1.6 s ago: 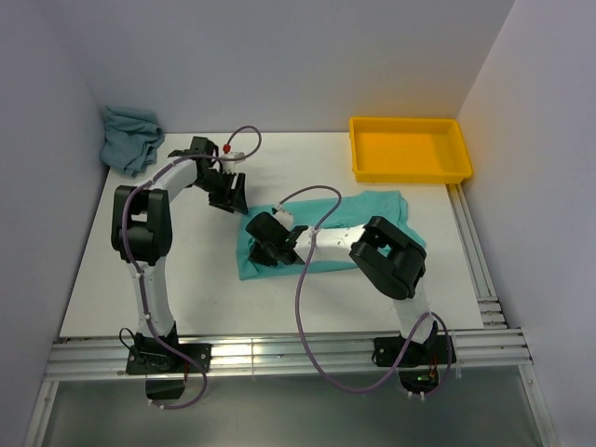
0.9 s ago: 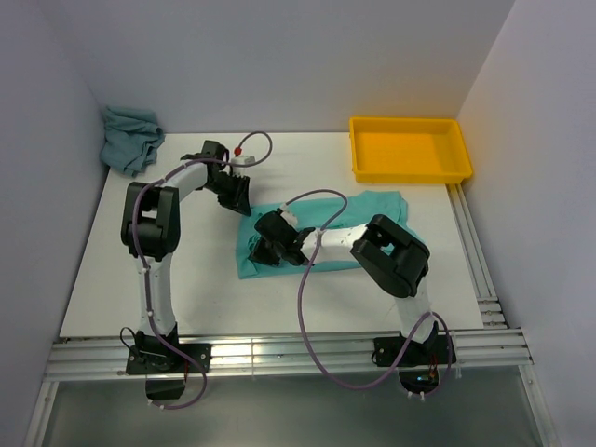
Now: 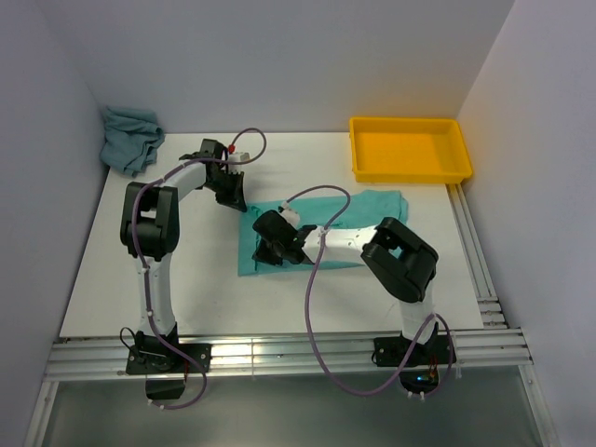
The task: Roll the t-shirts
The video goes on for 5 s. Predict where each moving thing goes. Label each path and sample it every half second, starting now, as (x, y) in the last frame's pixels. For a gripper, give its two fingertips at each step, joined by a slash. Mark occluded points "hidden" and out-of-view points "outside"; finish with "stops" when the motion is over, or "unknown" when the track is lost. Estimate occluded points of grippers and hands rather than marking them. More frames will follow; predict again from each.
turquoise t-shirt: (330, 232) (327, 231) (325, 231) (324, 231) (324, 231) (322, 232) (318, 234) stops
robot's left gripper: (246, 210)/(246, 210) (243, 209)/(243, 209) (242, 209)/(242, 209) (241, 210)/(241, 210) (241, 211)/(241, 211) (240, 212)/(240, 212) (227, 204)/(240, 205) (220, 215)/(232, 215) (230, 225)/(236, 225) stops
robot's right gripper: (254, 256)/(257, 257) (246, 239)/(253, 241) (236, 240)/(246, 241) (233, 243)/(247, 244) (238, 247)/(246, 247) (240, 249)/(240, 249) (235, 250)/(235, 250) (234, 247)/(234, 247) (232, 246)/(232, 246) (230, 243)/(236, 247) (229, 251)/(240, 254)

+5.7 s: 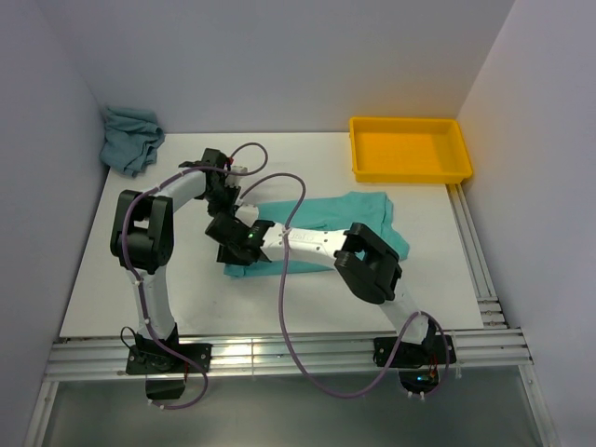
robot's left gripper: (235, 225)/(235, 225) (236, 225)/(236, 225) (236, 225)/(236, 225) (234, 220)/(240, 221) (222, 223)/(228, 222) (231, 241)/(236, 239) (238, 240)/(241, 239) stops
robot's right gripper: (223, 258)/(235, 260) (223, 266)/(236, 267) (232, 269)/(232, 269) (238, 269)/(238, 269) (236, 268)/(236, 268) (235, 267)/(235, 267) (235, 267)/(235, 267) (236, 258)/(243, 264) (225, 245)/(234, 247) (232, 255)/(238, 255) (230, 260)/(239, 260)

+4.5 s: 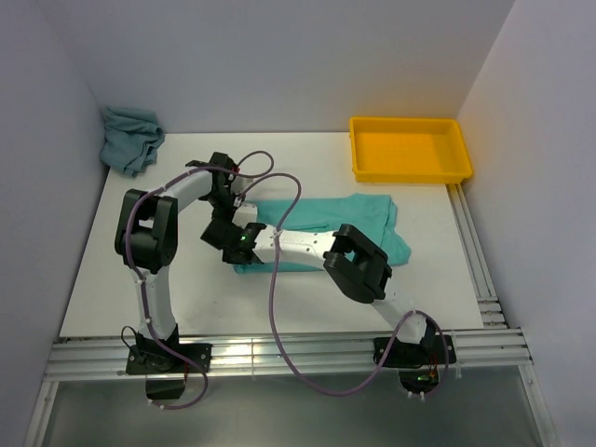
robot's left gripper: (238, 235)/(238, 235) (239, 236)/(239, 236) (239, 237)/(239, 237) (237, 230)/(242, 231) (225, 218)/(233, 217) (229, 235)/(237, 233) (243, 235)/(246, 234) (239, 233)/(239, 233) (234, 233)/(234, 233) stops
robot's right gripper: (232, 255)/(239, 256) (229, 260)/(239, 260) (236, 261)/(240, 261) (239, 264)/(239, 264) (237, 264)/(237, 264) (236, 265)/(236, 265) (237, 265)/(237, 265) (238, 253)/(248, 259) (223, 237)/(230, 239) (229, 248)/(238, 249) (220, 248)/(230, 248)

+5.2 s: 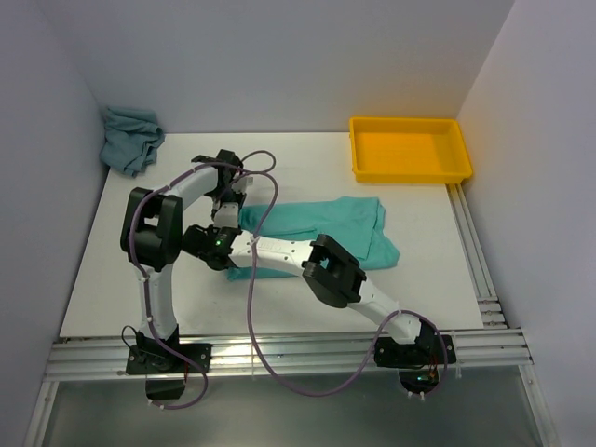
robot's left gripper: (235, 235)/(235, 235) (236, 234)/(236, 234) (235, 232)/(238, 233) (226, 212)/(236, 212) (221, 227)/(231, 226) (237, 232)/(240, 232) (238, 231)/(238, 231) stops
robot's right gripper: (224, 251)/(235, 251) (230, 253)/(240, 252) (234, 254)/(236, 254) (231, 253)/(232, 254) (234, 257)/(235, 258) (235, 260)/(236, 261) (232, 259)/(240, 264) (235, 272)/(239, 274) (236, 269)/(249, 272) (220, 248)/(232, 248) (226, 249)/(239, 248)

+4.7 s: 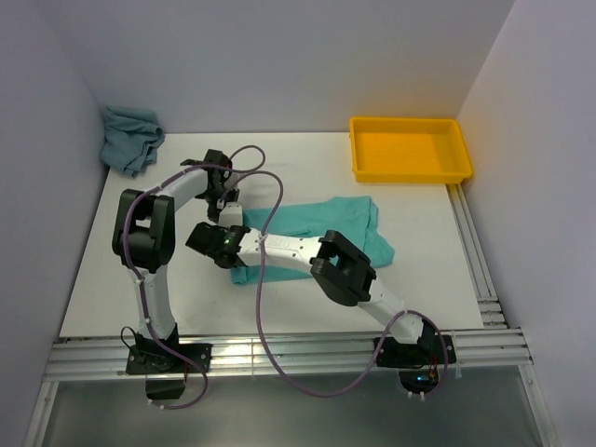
robot's left gripper: (234, 230)/(234, 230) (234, 231)/(234, 231) (234, 231)/(234, 231) (235, 231)/(235, 231) (236, 230)/(238, 230) (222, 206)/(233, 205) (234, 243)/(242, 240) (244, 240)/(248, 238) (246, 237)/(246, 237) (246, 237)/(246, 237) (239, 232)/(249, 231)
robot's right gripper: (227, 253)/(239, 252) (224, 249)/(238, 247) (230, 254)/(245, 252) (233, 259)/(243, 257) (239, 262)/(240, 262) (242, 260)/(243, 261) (243, 261)/(243, 262) (242, 258)/(242, 259) (245, 256)/(251, 263) (245, 268)/(254, 274) (253, 274)/(253, 274)

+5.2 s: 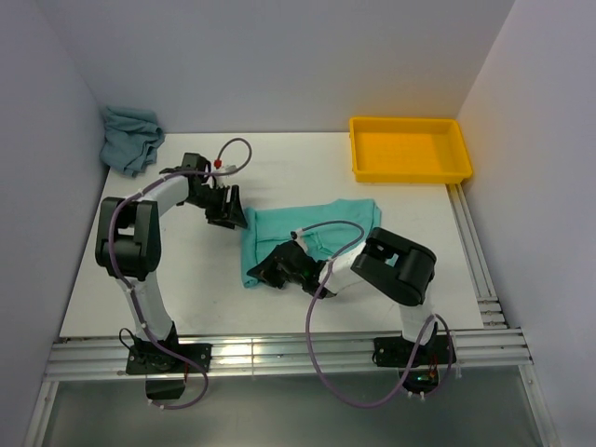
turquoise t-shirt: (317, 243) (316, 243) (318, 242) (314, 244) (314, 244) (313, 244) (313, 244) (314, 244) (314, 244) (309, 245) (305, 245)
robot's left gripper: (236, 227)/(247, 226) (245, 234)/(253, 232) (248, 232)/(249, 232) (245, 234)/(246, 234) (244, 234)/(245, 234) (244, 235)/(245, 235) (243, 235)/(245, 235) (243, 235)/(245, 235) (238, 233)/(249, 233) (226, 206)/(240, 203) (219, 230)/(231, 226)
robot's right gripper: (250, 272)/(251, 273) (248, 270)/(249, 271) (245, 271)/(250, 275) (237, 283)/(249, 287) (229, 269)/(245, 270) (236, 248)/(251, 248) (232, 244)/(247, 243) (235, 250)/(250, 249) (241, 252)/(248, 251) (241, 255)/(243, 255) (237, 254)/(238, 254)

